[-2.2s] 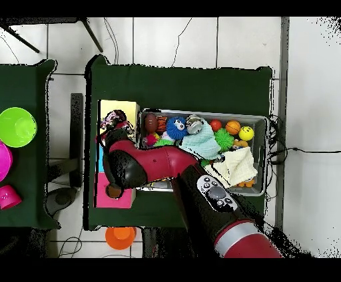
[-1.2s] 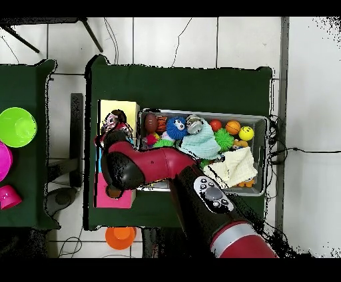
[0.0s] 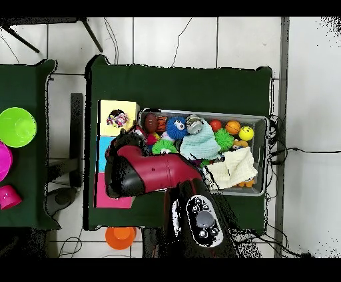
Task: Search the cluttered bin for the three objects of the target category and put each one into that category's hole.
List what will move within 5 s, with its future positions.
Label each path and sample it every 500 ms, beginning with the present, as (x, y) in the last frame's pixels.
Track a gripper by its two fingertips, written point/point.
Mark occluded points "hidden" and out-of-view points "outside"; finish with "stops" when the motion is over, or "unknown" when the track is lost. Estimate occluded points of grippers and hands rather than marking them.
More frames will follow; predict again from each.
gripper: (126, 127)/(135, 121) (133, 125)/(142, 119) (136, 123)/(145, 116) (136, 121)/(140, 118) (131, 123)/(131, 123) (125, 123)/(125, 123) (119, 124)/(119, 124) (119, 127)/(119, 127) (118, 130)/(118, 130) (118, 131)/(118, 131) (117, 128)/(117, 128)

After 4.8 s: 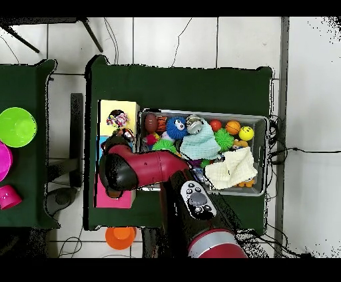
gripper: (117, 129)/(117, 129) (117, 128)/(117, 128) (117, 130)/(117, 130) (117, 130)/(117, 130) (116, 128)/(116, 128) (115, 127)/(115, 127) (115, 124)/(115, 124) (115, 122)/(115, 122) (112, 123)/(112, 123) (110, 125)/(110, 125) (115, 126)/(115, 126)

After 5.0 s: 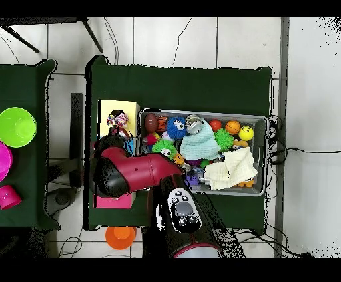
gripper: (114, 126)/(114, 126) (119, 126)/(119, 126) (120, 126)/(120, 126) (120, 126)/(120, 126) (120, 126)/(120, 126) (120, 127)/(120, 127) (120, 127)/(120, 127) (118, 123)/(118, 123) (116, 120)/(116, 120) (119, 116)/(119, 116) (121, 116)/(121, 116)

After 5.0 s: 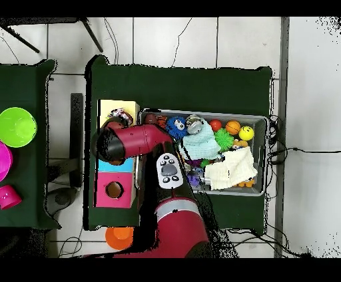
gripper: (121, 116)/(121, 116) (123, 121)/(123, 121) (125, 124)/(125, 124) (125, 124)/(125, 124) (125, 124)/(125, 124) (125, 124)/(125, 124) (124, 122)/(124, 122) stops

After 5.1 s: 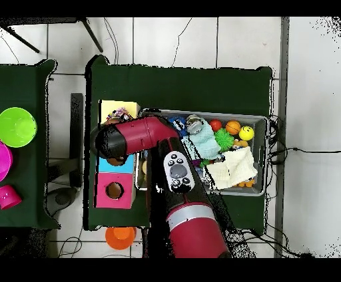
gripper: (122, 122)/(122, 122) (123, 122)/(123, 122) (123, 125)/(123, 125) (125, 136)/(125, 136) (123, 137)/(123, 137) (115, 128)/(115, 128) (100, 110)/(100, 110) (104, 102)/(104, 102) (112, 100)/(112, 100) (119, 100)/(119, 100) (124, 102)/(124, 102)

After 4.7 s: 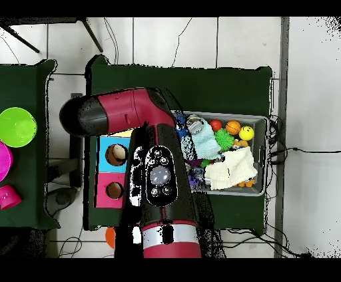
gripper: (123, 101)/(123, 101) (124, 102)/(124, 102) (124, 103)/(124, 103) (123, 105)/(123, 105) (124, 108)/(124, 108) (125, 112)/(125, 112) (125, 115)/(125, 115) (122, 115)/(122, 115) (120, 122)/(120, 122) (120, 121)/(120, 121) (116, 120)/(116, 120)

